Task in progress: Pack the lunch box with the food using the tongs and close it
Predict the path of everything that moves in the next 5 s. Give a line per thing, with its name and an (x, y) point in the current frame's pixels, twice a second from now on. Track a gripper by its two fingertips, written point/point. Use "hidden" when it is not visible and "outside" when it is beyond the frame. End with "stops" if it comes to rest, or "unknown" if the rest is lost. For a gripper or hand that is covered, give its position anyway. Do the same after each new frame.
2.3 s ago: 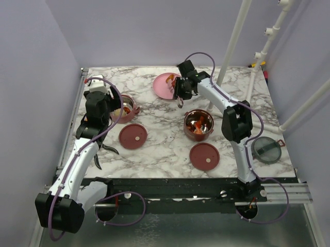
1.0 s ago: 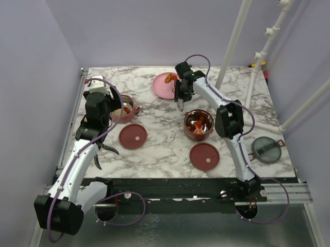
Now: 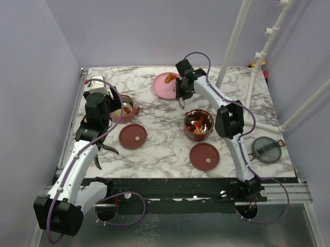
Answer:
metal tongs with pink tips: (179, 95) (179, 93) (179, 91) (181, 85) (177, 89) (175, 91) (172, 93) (175, 93) (178, 94) (181, 93) (181, 94)
robot's right gripper: (178, 99)/(183, 99) (178, 101)/(183, 101) (178, 94)/(182, 95) (180, 90)/(184, 90) (177, 94)/(182, 94) (172, 97)/(178, 98) (170, 98)/(176, 99) (178, 101)/(184, 101) (177, 99)/(183, 99) (179, 97)/(185, 97) (178, 101)/(183, 101)

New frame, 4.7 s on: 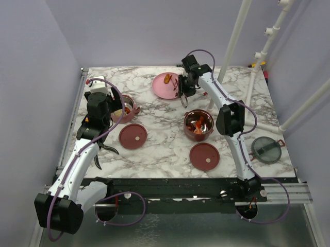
metal tongs with pink tips: (181, 93) (181, 95) (181, 97) (180, 96) (181, 92) (182, 91) (184, 91) (185, 92) (185, 95) (186, 99) (185, 104)
pink plate: (167, 86) (167, 86) (167, 86) (167, 86) (167, 86) (167, 86) (167, 86) (168, 86) (168, 93) (167, 104) (167, 108)
red sausage: (174, 82) (174, 81) (174, 81) (173, 81) (173, 81) (173, 81) (174, 81) (174, 81) (175, 89) (175, 101) (175, 104)
orange fried food piece: (167, 79) (167, 79) (167, 79) (167, 79) (167, 79) (167, 79) (167, 79) (167, 79) (167, 86) (168, 97) (168, 100)
brown shrimp: (176, 91) (176, 91) (176, 91) (176, 91) (176, 91) (176, 91) (177, 91) (177, 91) (176, 100) (175, 112) (174, 116)
robot's left gripper: (102, 98)/(117, 96) (102, 99)/(117, 96) (102, 99)/(117, 96) (102, 99)/(117, 96) (111, 98)/(126, 95) (131, 85)/(142, 82) (146, 88)/(154, 85) (148, 92)/(154, 90) (152, 92)/(152, 92) (150, 104)/(150, 104) (145, 114)/(154, 112)
robot's right gripper: (179, 98)/(184, 98) (178, 101)/(183, 101) (178, 102)/(183, 102) (178, 101)/(182, 101) (180, 101)/(183, 101) (179, 97)/(182, 97) (183, 99)/(186, 99) (183, 100)/(186, 100) (183, 102)/(186, 102) (184, 105)/(187, 105) (182, 121)/(186, 120)

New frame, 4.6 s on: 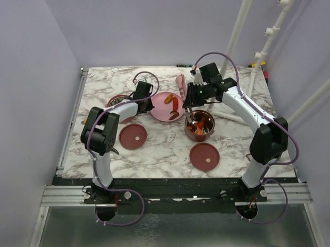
metal tongs with pink tips: (186, 99) (184, 105) (183, 111) (181, 117) (181, 117) (181, 117) (180, 117) (176, 115) (173, 117) (180, 125) (180, 117)
pink plate: (167, 107) (166, 108) (166, 110) (165, 112) (165, 112) (165, 112) (165, 112) (165, 112) (165, 112) (167, 113) (169, 113)
brown shrimp: (174, 115) (174, 117) (174, 119) (173, 121) (173, 121) (173, 121) (173, 121) (173, 121) (173, 121) hidden (180, 120)
robot's left gripper: (150, 107)/(150, 107) (144, 114)/(154, 112) (144, 98)/(155, 98) (138, 94)/(151, 96) (121, 94)/(136, 95) (119, 93)/(133, 94) stops
robot's right gripper: (183, 107)/(187, 107) (183, 125)/(186, 125) (185, 132)/(189, 132) (181, 127)/(186, 126) (180, 126)/(186, 126) (179, 125)/(185, 125) (177, 124)/(183, 125) (173, 119)/(178, 120) (169, 124)/(175, 124) (182, 134)/(188, 133) (179, 124)/(185, 123)

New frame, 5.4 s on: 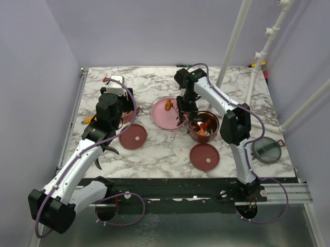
metal tongs with pink tips: (183, 116) (183, 118) (186, 122) (183, 121) (184, 121) (182, 119) (173, 111) (149, 114) (139, 115) (138, 117) (137, 117)
red sausage: (177, 107) (177, 107) (176, 107) (176, 107) (176, 107) (176, 103) (168, 91) (141, 92) (129, 94) (128, 97) (126, 101)
robot's left gripper: (118, 94)/(132, 95) (118, 94)/(132, 95) (118, 94)/(132, 95) (118, 94)/(132, 95) (118, 94)/(132, 95) (117, 94)/(132, 95) (114, 95)/(128, 95) (99, 97)/(113, 93) stops
robot's right gripper: (181, 123)/(188, 123) (181, 125)/(188, 125) (184, 128)/(191, 128) (179, 130)/(185, 129) (181, 129)/(187, 129) (180, 126)/(184, 126) (176, 116)/(180, 116) (146, 123)/(149, 122) (138, 124)/(141, 123) (137, 126)/(140, 126) (136, 126)/(140, 126)

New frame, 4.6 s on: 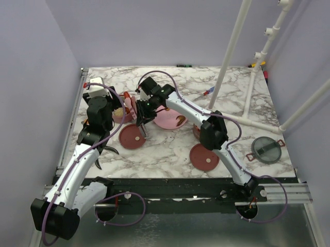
metal tongs with pink tips: (138, 117) (137, 117) (145, 119) (165, 123) (173, 123) (173, 122) (173, 121) (175, 122) (177, 121) (175, 116) (173, 117)
red sausage: (127, 97) (126, 102) (125, 105) stops
robot's right gripper: (137, 126)/(140, 126) (136, 126)/(140, 125) (138, 125)/(142, 124) (168, 130)/(173, 129) (171, 129)/(178, 129) (170, 127)/(177, 127) (169, 126)/(176, 126) (172, 127)/(179, 126) (174, 128)/(180, 128) (172, 123)/(177, 123) (173, 125)/(179, 125)

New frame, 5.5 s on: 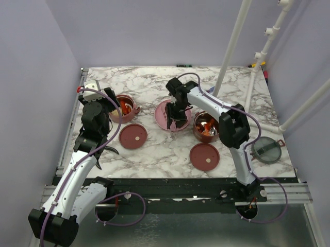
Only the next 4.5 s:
metal tongs with pink tips: (171, 121) (172, 122) (172, 123) (173, 124) (178, 124) (183, 123) (189, 122) (194, 127) (199, 133) (204, 140)
orange fried food piece: (168, 111) (168, 111) (169, 111) hidden hidden hidden (189, 99) hidden hidden hidden
robot's right gripper: (168, 128)/(175, 128) (170, 129)/(176, 129) (169, 131)/(175, 131) (171, 131)/(176, 131) (173, 130)/(177, 130) (173, 124)/(177, 124) (186, 127)/(190, 127) (200, 142)/(204, 142) (203, 147)/(208, 147) (202, 146)/(209, 147)

